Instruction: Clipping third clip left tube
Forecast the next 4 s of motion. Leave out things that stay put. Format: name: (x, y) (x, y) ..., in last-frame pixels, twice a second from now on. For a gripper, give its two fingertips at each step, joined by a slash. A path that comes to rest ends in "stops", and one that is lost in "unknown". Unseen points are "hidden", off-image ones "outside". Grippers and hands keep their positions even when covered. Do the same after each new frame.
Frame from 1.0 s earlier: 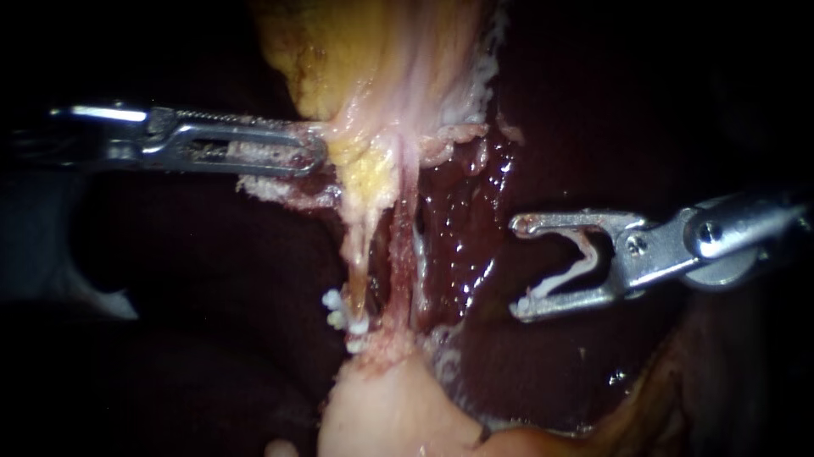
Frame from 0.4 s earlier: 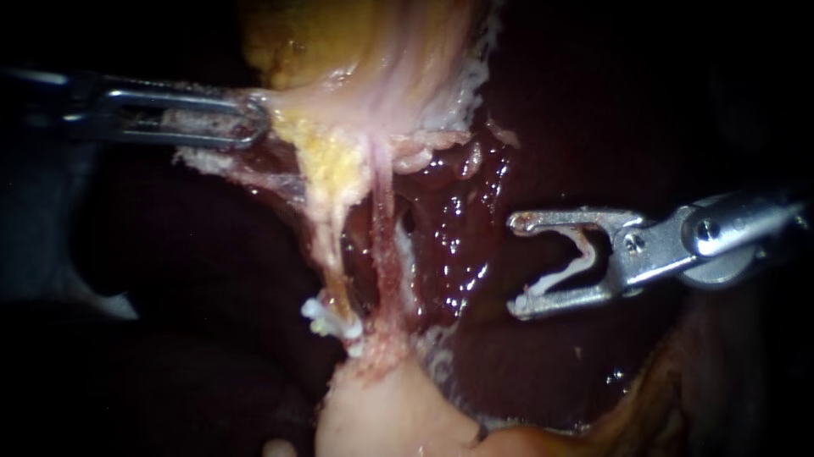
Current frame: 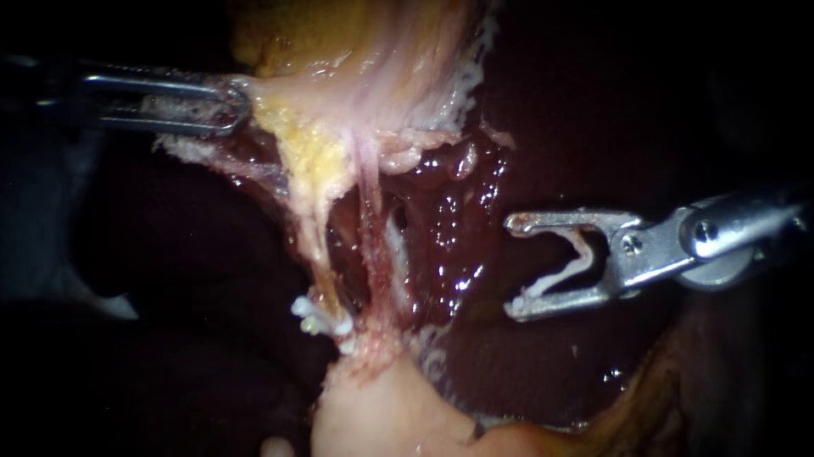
white surgical clip: (557, 260) (478, 281) (411, 287) (380, 276) (348, 265) (324, 258) (300, 251) (285, 251) (288, 259)
left gripper: (249, 100)/(248, 113) (252, 103)/(251, 116) (253, 105)/(252, 118) (256, 105)/(254, 118) (258, 105)/(257, 118) (260, 107)/(259, 120) stops
right gripper: (506, 222)/(507, 310) (427, 244)/(424, 334) (364, 254)/(356, 336) (340, 242)/(326, 324) (315, 231)/(296, 311) (284, 228)/(265, 305) (253, 226)/(234, 298) (233, 238)/(224, 278) (234, 254)/(232, 273)

